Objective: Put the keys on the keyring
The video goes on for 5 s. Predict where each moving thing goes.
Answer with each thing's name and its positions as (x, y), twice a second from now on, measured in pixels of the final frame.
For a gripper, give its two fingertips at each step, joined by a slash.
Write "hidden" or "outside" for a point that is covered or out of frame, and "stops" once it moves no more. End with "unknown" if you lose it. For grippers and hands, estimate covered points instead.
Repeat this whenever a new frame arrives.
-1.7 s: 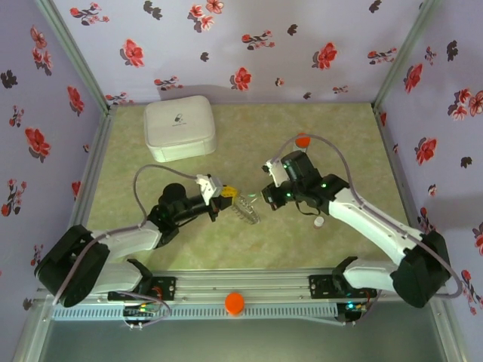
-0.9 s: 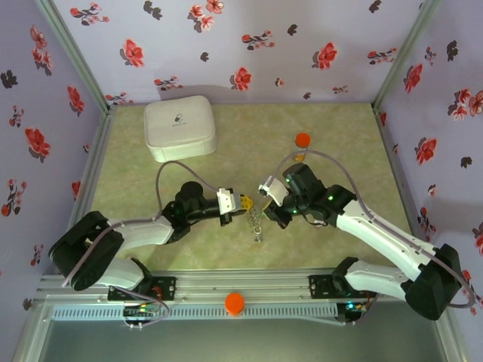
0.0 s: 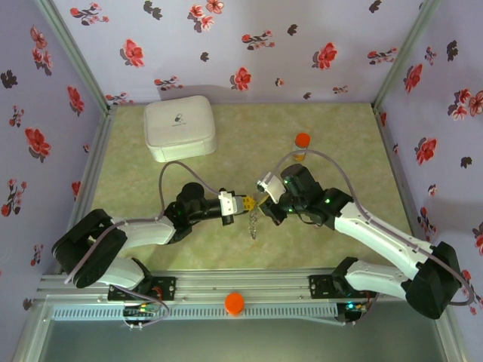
key with green tag: (258, 204) (257, 204) (255, 203) (254, 202) (254, 205) (255, 209) (254, 208) (253, 207) (252, 210) stops
robot's right gripper: (261, 205)/(261, 204) (262, 201)/(263, 201) (258, 203)/(258, 203) (262, 199)/(272, 190) (265, 204)/(270, 194) (260, 210)/(262, 201) (258, 204)/(260, 198) (259, 204)/(259, 202) (257, 206)/(257, 205) (261, 208)/(264, 199) (255, 206)/(257, 200)

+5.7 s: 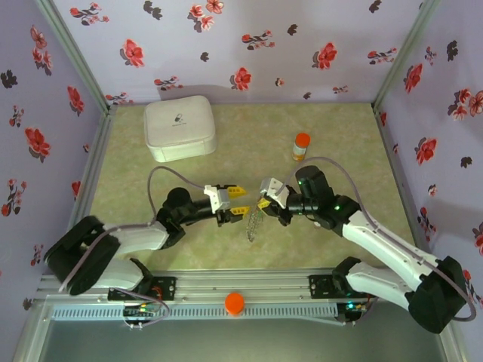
robot's left gripper: (247, 193)/(251, 207) (242, 195)/(245, 208) (246, 200)/(248, 208) (247, 205)/(247, 205) (249, 204)/(250, 204) (250, 202)/(250, 203) (250, 203)/(250, 204) (250, 204)/(250, 205) (253, 202)/(253, 202) (254, 204)/(254, 204) (252, 197)/(254, 207)
robot's right gripper: (260, 205)/(260, 205) (259, 204)/(259, 204) (254, 206)/(254, 205) (249, 205)/(250, 204) (258, 216)/(260, 209) (259, 206)/(263, 197) (257, 208)/(259, 200) (257, 204)/(257, 204) (258, 209)/(261, 200) (255, 207)/(257, 201) (256, 206)/(256, 206)

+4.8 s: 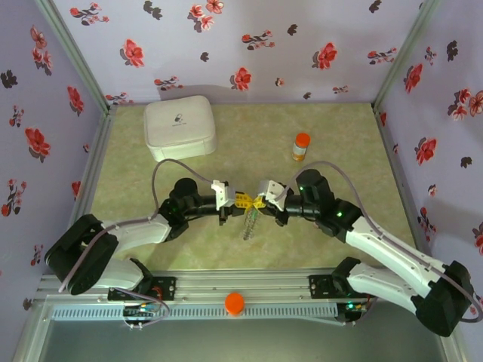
robot's right gripper: (255, 204)/(255, 203) (256, 211)/(256, 210) (256, 211)/(256, 210) (255, 211)/(255, 211) (262, 210)/(267, 200) (265, 210)/(270, 202) (262, 203)/(266, 197) (265, 207)/(268, 199) (264, 209)/(264, 208) (261, 208)/(262, 204) (260, 208)/(262, 202)

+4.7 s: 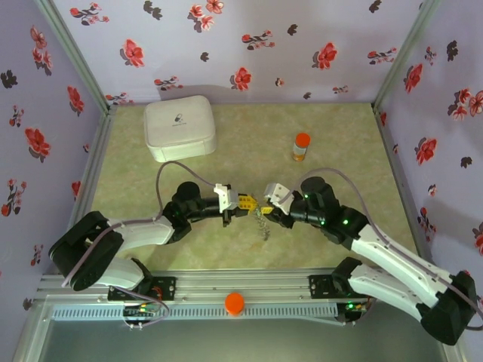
large metal keyring with small rings: (260, 218) (253, 215) (257, 220) (256, 220) (256, 220) (255, 220) (251, 220) stops
robot's right gripper: (262, 208)/(265, 200) (259, 207)/(260, 204) (260, 207)/(260, 207) (257, 208)/(258, 208) (264, 208)/(268, 197) (262, 209)/(264, 200) (261, 208)/(262, 207) (262, 210)/(264, 205) (258, 209)/(260, 202) (257, 207)/(257, 207) (257, 210)/(257, 210)

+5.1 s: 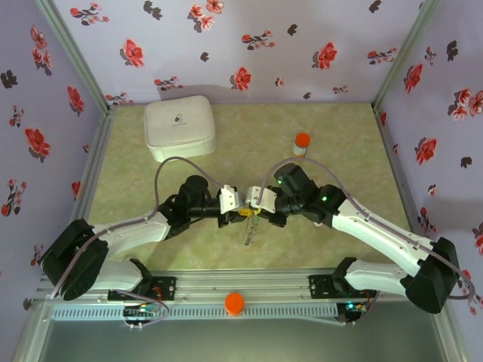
robot's right gripper: (256, 211)/(256, 210) (260, 207)/(263, 198) (257, 208)/(259, 202) (257, 209)/(257, 208) (252, 210)/(252, 209) (253, 210)/(253, 209) (262, 212)/(264, 203) (264, 208)/(267, 200) (264, 205)/(268, 195) (264, 204)/(264, 203) (262, 205)/(265, 200)

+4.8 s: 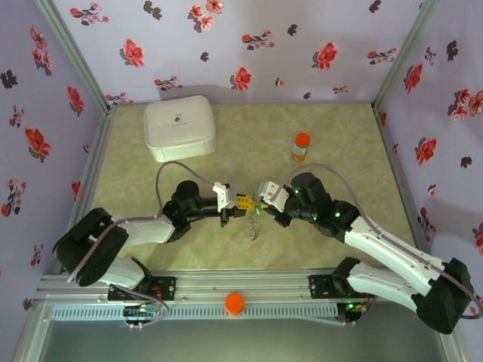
robot's right gripper: (263, 203)/(264, 202) (265, 208)/(268, 200) (258, 207)/(259, 202) (257, 204)/(257, 203) (256, 206)/(256, 206) (261, 200)/(263, 193) (262, 204)/(264, 198) (264, 206)/(267, 198) (260, 204)/(261, 200) (260, 206)/(260, 205) (258, 208)/(258, 208)

